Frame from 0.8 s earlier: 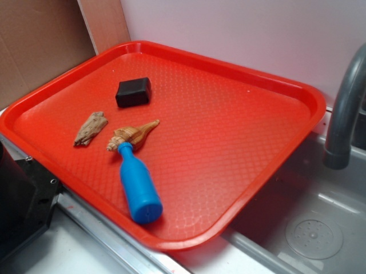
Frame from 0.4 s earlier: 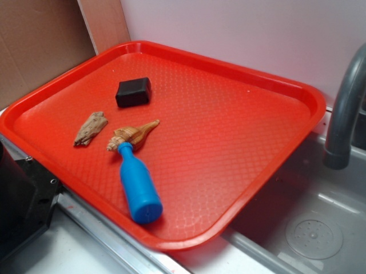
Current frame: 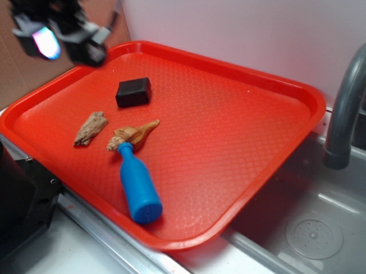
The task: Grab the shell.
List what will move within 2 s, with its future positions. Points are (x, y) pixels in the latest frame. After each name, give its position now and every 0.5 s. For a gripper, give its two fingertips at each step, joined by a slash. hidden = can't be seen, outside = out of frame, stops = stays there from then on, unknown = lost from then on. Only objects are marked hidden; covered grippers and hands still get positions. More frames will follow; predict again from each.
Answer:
brown spiral seashell: (132, 136) (133, 138) (132, 127) (128, 94) (124, 62)
blue plastic bottle: (140, 187) (142, 189) (142, 193) (140, 198) (137, 203)
robot's right gripper: (55, 56)/(91, 62) (127, 124)/(163, 132) (118, 144)/(152, 156) (117, 154)/(141, 165) (110, 81)/(132, 91)

